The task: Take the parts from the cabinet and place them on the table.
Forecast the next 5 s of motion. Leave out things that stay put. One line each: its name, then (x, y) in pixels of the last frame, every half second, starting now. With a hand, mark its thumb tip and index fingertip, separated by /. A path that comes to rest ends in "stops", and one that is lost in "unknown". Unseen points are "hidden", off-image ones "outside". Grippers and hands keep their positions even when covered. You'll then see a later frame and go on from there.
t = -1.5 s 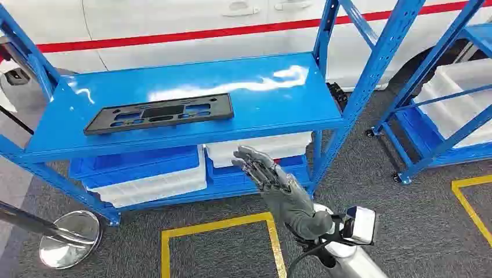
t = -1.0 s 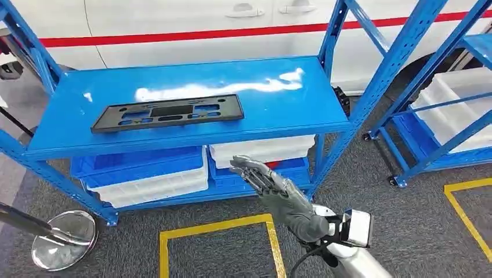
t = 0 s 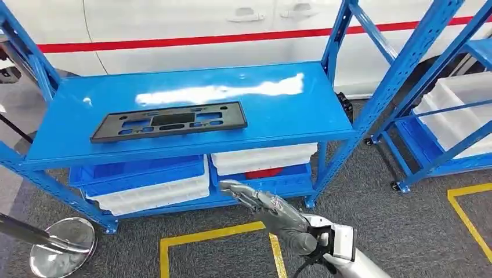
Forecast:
black license plate holder: (170, 121) (170, 131) (169, 140) (160, 151) (161, 157) (167, 159) (171, 160) (175, 160) (180, 160) (186, 159) (195, 159)
right robot hand: (303, 243)/(221, 189) (303, 242)/(220, 188) (302, 241)/(219, 187) (304, 241)/(222, 188) (299, 246)/(219, 197) (287, 239)/(219, 193) (273, 221)/(224, 179) (260, 204)/(229, 165) (255, 198)/(231, 160) (257, 199)/(231, 163) (256, 199)/(229, 164)

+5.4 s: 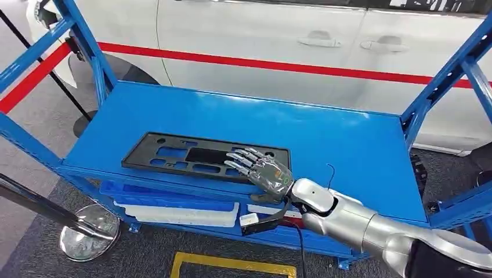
black license plate holder: (208, 157) (197, 158) (208, 158) (201, 158) (198, 158) (193, 161) (185, 154) (171, 181) (156, 217) (142, 247) (136, 252)
right robot hand: (251, 197)/(224, 162) (256, 190)/(229, 157) (256, 190)/(226, 164) (255, 185)/(236, 165) (254, 181)/(242, 167) (251, 178)/(240, 167) (249, 163)/(237, 151) (259, 171)/(245, 161) (272, 185)/(256, 179) (283, 197)/(265, 193) (287, 201)/(267, 194)

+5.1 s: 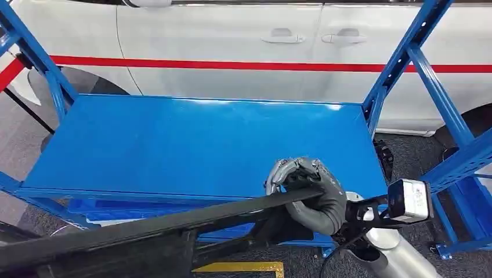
black license plate holder: (135, 253) (142, 164) (142, 157) (142, 150) (145, 143) (157, 130) (155, 135) (145, 146) (137, 153) (137, 153) (131, 185)
right robot hand: (288, 201)/(268, 194) (297, 159)/(281, 147) (294, 152)/(278, 140) (291, 146)/(276, 134) (290, 140)/(276, 129) (302, 139)/(285, 131) (303, 144)/(287, 133) (304, 147)/(288, 132) (310, 145)/(291, 130) (310, 150)/(291, 133) (298, 176)/(281, 159)

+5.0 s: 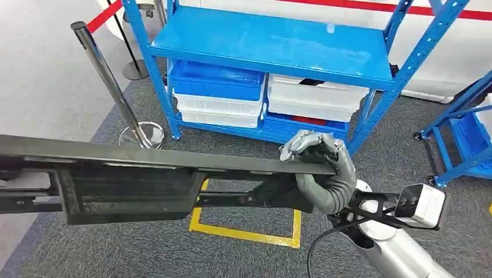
black license plate holder: (131, 185) (142, 230) (154, 275) (161, 276) (157, 271) (160, 259) (160, 253) (164, 239) (168, 222) (173, 205) (165, 215)
right robot hand: (298, 176)/(281, 159) (284, 206)/(267, 194) (269, 236)/(252, 228) (270, 236)/(252, 229) (261, 228)/(243, 222) (258, 217)/(241, 211) (256, 214)/(239, 208) (256, 205)/(239, 197) (258, 194)/(240, 185) (260, 183)/(241, 172) (291, 181)/(272, 168)

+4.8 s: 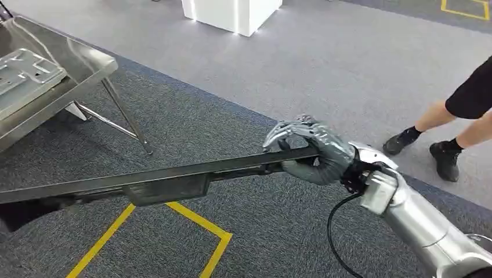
black license plate holder: (165, 187) (165, 257) (171, 274) (166, 267) (161, 261) (160, 260) (164, 267) (169, 275) stops
right robot hand: (282, 164)/(264, 150) (304, 207)/(284, 195) (303, 216)/(284, 202) (300, 210)/(281, 197) (297, 205)/(278, 193) (297, 205)/(277, 193) (300, 214)/(279, 203) (304, 223)/(281, 212) (306, 229)/(283, 216) stops

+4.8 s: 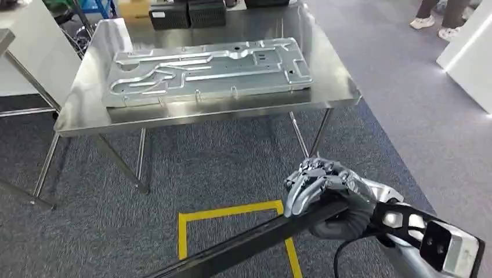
black license plate holder: (171, 276) (170, 275) (168, 273) (167, 272) (165, 270) (163, 269) (165, 243) (188, 157) (203, 142) (197, 146) (197, 146)
right robot hand: (310, 228)/(287, 216) (307, 229)/(285, 216) (304, 229)/(282, 217) (302, 230)/(280, 218) (301, 231)/(279, 219) (299, 233)/(277, 220) (298, 210)/(277, 196) (290, 133)/(276, 118) (275, 136)/(262, 117) (264, 150)/(253, 113) (269, 135)/(259, 85)

